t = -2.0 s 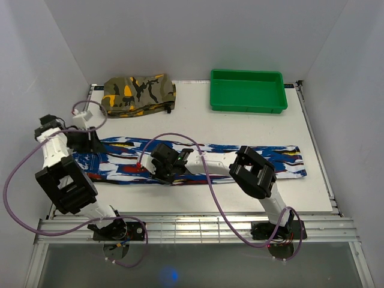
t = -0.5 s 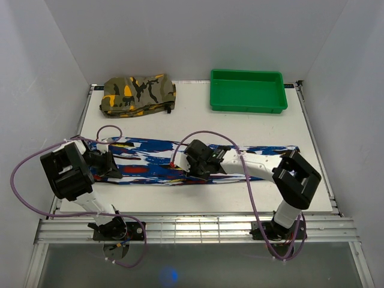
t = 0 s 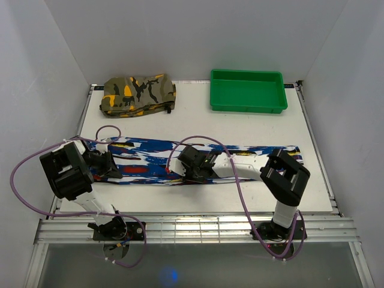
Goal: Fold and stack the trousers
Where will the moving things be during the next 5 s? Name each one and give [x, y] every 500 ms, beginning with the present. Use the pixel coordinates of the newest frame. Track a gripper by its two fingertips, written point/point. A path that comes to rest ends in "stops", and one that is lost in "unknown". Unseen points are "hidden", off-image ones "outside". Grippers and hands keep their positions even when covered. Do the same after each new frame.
blue, white and red patterned trousers: [183, 162] [183, 162] [183, 163] [183, 163] [183, 163] [186, 162] [186, 163] [188, 163] [193, 163] [196, 165] [197, 169]
robot's left gripper: [121, 176]/[122, 176] [121, 176]/[122, 176] [121, 176]/[121, 176] [116, 171]/[123, 169] [106, 144]/[120, 149] [105, 165]/[113, 165] [105, 150]/[119, 154] [115, 131]/[124, 132] [134, 140]/[139, 141] [136, 145]/[136, 145] [137, 156]/[137, 156]
robot's right gripper: [196, 178]/[196, 175] [196, 175]/[196, 175] [198, 183]/[198, 183] [203, 188]/[205, 178] [233, 161]/[244, 149] [265, 172]/[278, 163] [256, 164]/[266, 153] [211, 149]/[217, 137] [193, 120]/[203, 106] [180, 122]/[189, 110] [168, 153]/[171, 137]

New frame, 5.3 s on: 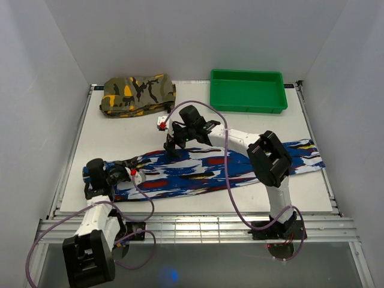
blue, white and red patterned trousers: [198, 172] [199, 172] [202, 173] [205, 176] [206, 177] [205, 176] [205, 176] [206, 175] [208, 176] stops
robot's left gripper: [139, 158]/[139, 158] [141, 158]/[141, 158] [113, 124]/[125, 135] [126, 141]/[133, 145] [138, 158]/[144, 161] [143, 172]/[143, 172] [139, 167]/[140, 167] [139, 167]/[140, 170] [139, 165]/[140, 169] [138, 164]/[140, 175] [140, 174]/[140, 177]
robot's right gripper: [165, 155]/[167, 139] [162, 157]/[162, 154] [167, 163]/[167, 163] [170, 168]/[170, 168] [171, 167]/[171, 166] [172, 167]/[171, 165] [180, 151]/[186, 133] [160, 163]/[163, 151] [160, 168]/[161, 166] [165, 180]/[165, 180] [163, 178]/[166, 172]

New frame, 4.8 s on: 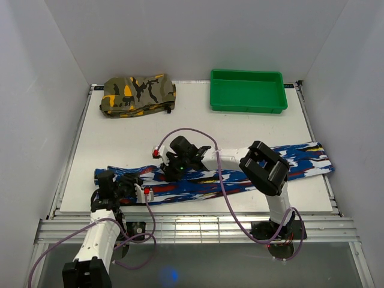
blue, white and red patterned trousers: [210, 177] [210, 177] [210, 177] [210, 176] [207, 175] [201, 170] [197, 168] [195, 167] [190, 167] [187, 166] [187, 167]
robot's left gripper: [140, 173]/[140, 177] [140, 175]/[140, 177] [140, 174]/[140, 178] [140, 172]/[140, 178] [139, 168]/[140, 180] [138, 167]/[140, 179] [127, 135]/[133, 148] [126, 181]/[133, 183] [111, 177]/[118, 176] [127, 135]/[134, 142] [150, 137]/[155, 142]
robot's right gripper: [166, 181]/[166, 179] [156, 169]/[159, 163] [155, 168]/[156, 166] [160, 167]/[164, 164] [153, 161]/[153, 161] [147, 153]/[152, 151] [201, 119]/[214, 110] [238, 164]/[243, 158] [239, 170]/[246, 162] [249, 132]/[259, 123] [221, 146]/[226, 136]

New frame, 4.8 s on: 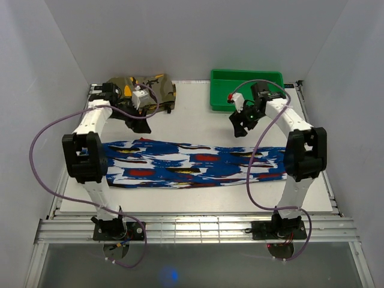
blue, white and red patterned trousers: [187, 166] [186, 169] [186, 173] [186, 177] [187, 180] [187, 181] [191, 184] [194, 186] stops
robot's left gripper: [145, 125]/[151, 132] [153, 145]/[154, 146] [150, 156]/[150, 156] [150, 169]/[150, 169] [152, 173]/[152, 173] [148, 158]/[149, 171] [149, 139]/[153, 150] [150, 161]/[154, 169] [156, 162]/[158, 168] [157, 161]/[157, 161] [156, 155]/[156, 155]
robot's right gripper: [235, 136]/[242, 127] [216, 152]/[221, 142] [207, 144]/[212, 131] [193, 159]/[195, 145] [199, 169]/[199, 169] [197, 168]/[197, 168] [199, 172]/[199, 172] [203, 178]/[203, 178] [204, 179]/[204, 179] stops

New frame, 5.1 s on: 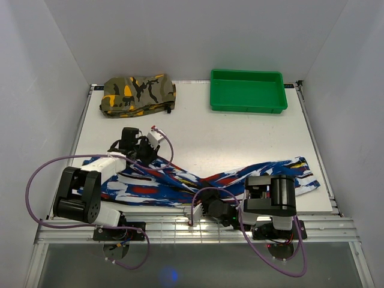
blue, white and red patterned trousers: [194, 186] [193, 186] [193, 185] [193, 183] [193, 177] [189, 169] [187, 163] [187, 163] [185, 161] [185, 155] [183, 157]
robot's left gripper: [154, 154]/[157, 157] [152, 139]/[162, 151] [115, 144]/[125, 148] [117, 169]/[122, 170] [112, 159]/[117, 159] [97, 149]/[107, 155] [96, 167]/[102, 181] [93, 172]/[99, 186] [96, 172]/[98, 176] [89, 153]/[90, 155] [78, 151]/[80, 153]
robot's right gripper: [202, 181]/[202, 181] [204, 183]/[202, 171] [202, 174]/[207, 156] [242, 168]/[252, 156] [271, 177]/[280, 169] [281, 163]/[290, 145] [285, 192]/[285, 173] [285, 185]/[285, 172] [283, 177]/[283, 177] [286, 161]/[286, 161] [299, 158]/[299, 158]

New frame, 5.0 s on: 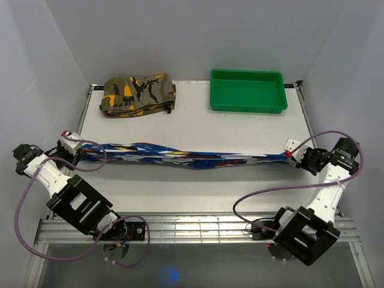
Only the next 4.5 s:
blue, white and red patterned trousers: [183, 157] [183, 177] [186, 166] [188, 156] [189, 155] [190, 158] [190, 161] [186, 161] [186, 164] [184, 167]
robot's left gripper: [82, 150]/[84, 152] [56, 163]/[59, 164] [91, 142]/[93, 143] [82, 128]/[97, 133] [95, 153]/[109, 157] [98, 164]/[111, 169] [110, 143]/[121, 151] [156, 143]/[162, 151] [150, 156]/[155, 167] [138, 155]/[144, 168]
robot's right gripper: [297, 157]/[297, 157] [299, 170]/[299, 170] [286, 149]/[286, 149] [287, 122]/[293, 113] [282, 147]/[288, 141] [294, 161]/[299, 156] [282, 147]/[287, 141] [269, 135]/[272, 130] [284, 136]/[287, 133] [298, 140]/[308, 131]

